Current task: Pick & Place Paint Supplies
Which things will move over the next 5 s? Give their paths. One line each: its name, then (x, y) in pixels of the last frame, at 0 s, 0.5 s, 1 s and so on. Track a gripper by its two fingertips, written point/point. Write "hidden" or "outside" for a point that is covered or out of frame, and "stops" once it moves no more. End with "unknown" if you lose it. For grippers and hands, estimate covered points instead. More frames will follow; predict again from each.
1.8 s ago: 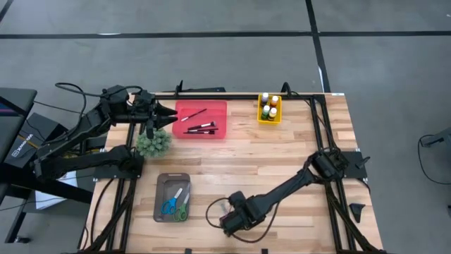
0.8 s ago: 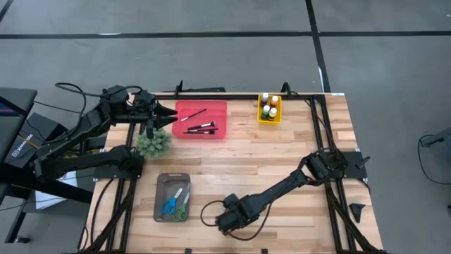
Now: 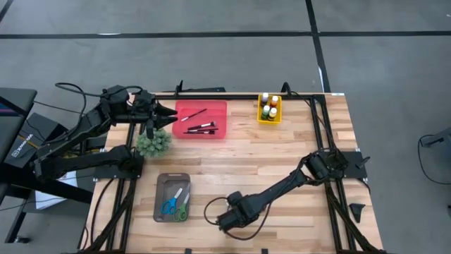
pink-handled scissors: (231, 214) (236, 209) (237, 196) (242, 190) (241, 189) hidden (276, 140) (266, 128) (249, 129) (237, 121) (234, 117)
robot's left gripper: (178, 113)/(178, 118) (178, 113)/(178, 118) (178, 113)/(178, 118) (178, 113)/(178, 118) (181, 117)/(182, 123) (183, 115)/(184, 121) (185, 109)/(186, 114) (188, 115)/(188, 120) (192, 119)/(193, 124) (199, 125)/(200, 130) (208, 130)/(209, 138)
robot's right gripper: (240, 215)/(241, 215) (241, 211)/(241, 211) (238, 206)/(238, 206) (248, 196)/(248, 196) (250, 194)/(250, 194) (268, 173)/(268, 173) (288, 142)/(288, 142) (275, 128)/(275, 128) (258, 131)/(258, 131) (243, 126)/(243, 126) (239, 121)/(239, 121)

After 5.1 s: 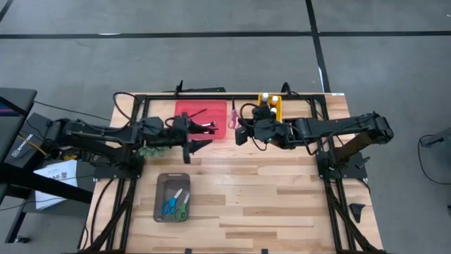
pink-handled scissors: (234, 116) (235, 109) (233, 107) (227, 106) (222, 105) stops
robot's left gripper: (211, 130)/(212, 140) (220, 121)/(224, 132) (221, 114)/(226, 122) (220, 109)/(224, 118) (219, 107)/(224, 115) (218, 106)/(223, 114) (220, 109)/(222, 111) (221, 110)/(221, 111) stops
robot's right gripper: (239, 120)/(239, 120) (241, 112)/(241, 112) (240, 108)/(240, 108) (235, 103)/(235, 103) (225, 108)/(225, 108) (225, 105)/(225, 105) (225, 105)/(225, 105) (225, 106)/(226, 105) (223, 107)/(227, 104) (224, 109)/(230, 105) (232, 117)/(237, 113)

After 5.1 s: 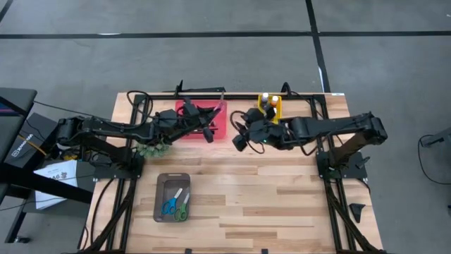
pink-handled scissors: (221, 105) (225, 114) (227, 120) (226, 121) (225, 120) (225, 120) (225, 121) (222, 131) (212, 152) (191, 184) (169, 200)
robot's left gripper: (220, 109)/(220, 109) (224, 118)/(225, 118) (225, 123)/(226, 124) (225, 127)/(225, 128) (223, 126)/(224, 126) (223, 126)/(224, 126) (223, 127)/(224, 127) (221, 135)/(221, 135) (213, 151)/(213, 152) (187, 193)/(187, 193) (164, 204)/(164, 204)
robot's right gripper: (234, 120)/(239, 115) (252, 133)/(255, 128) (262, 148)/(263, 145) (272, 155)/(272, 155) (274, 162)/(274, 162) (278, 158)/(278, 158) (283, 151)/(283, 151) stops

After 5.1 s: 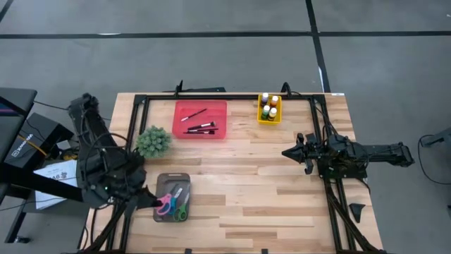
pink-handled scissors: (166, 201) (169, 204) (167, 199) (166, 199) (168, 199) (170, 198) (173, 196) (176, 195) (177, 196) (178, 198) (179, 200)
robot's left gripper: (162, 204)/(162, 204) (165, 208)/(165, 208) (164, 203)/(164, 203) (163, 201)/(163, 201) (165, 202)/(165, 202) (167, 201)/(167, 201) (171, 198)/(171, 198) (174, 198)/(174, 198) (174, 196)/(174, 197) (176, 205)/(176, 205) (176, 203)/(176, 203)

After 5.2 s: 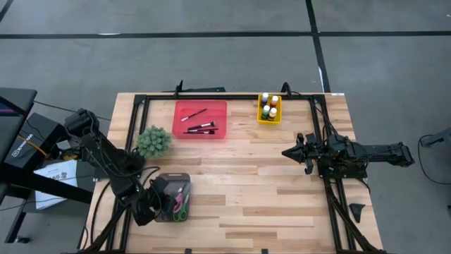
robot's left gripper: (176, 203)/(176, 203) (176, 203)/(176, 203) (176, 203)/(177, 203) (175, 203)/(177, 203) (175, 203)/(177, 204) (174, 206)/(176, 207) (172, 207)/(172, 207) (180, 194)/(180, 194) (195, 177)/(195, 177) (202, 156)/(202, 156) (194, 157)/(194, 157)

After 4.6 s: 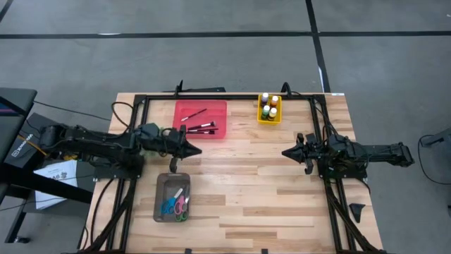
robot's left gripper: (202, 153)/(202, 153) (192, 156)/(192, 156) (184, 157)/(184, 157) (183, 158)/(183, 158) (182, 159)/(182, 159) (177, 160)/(177, 160) stops

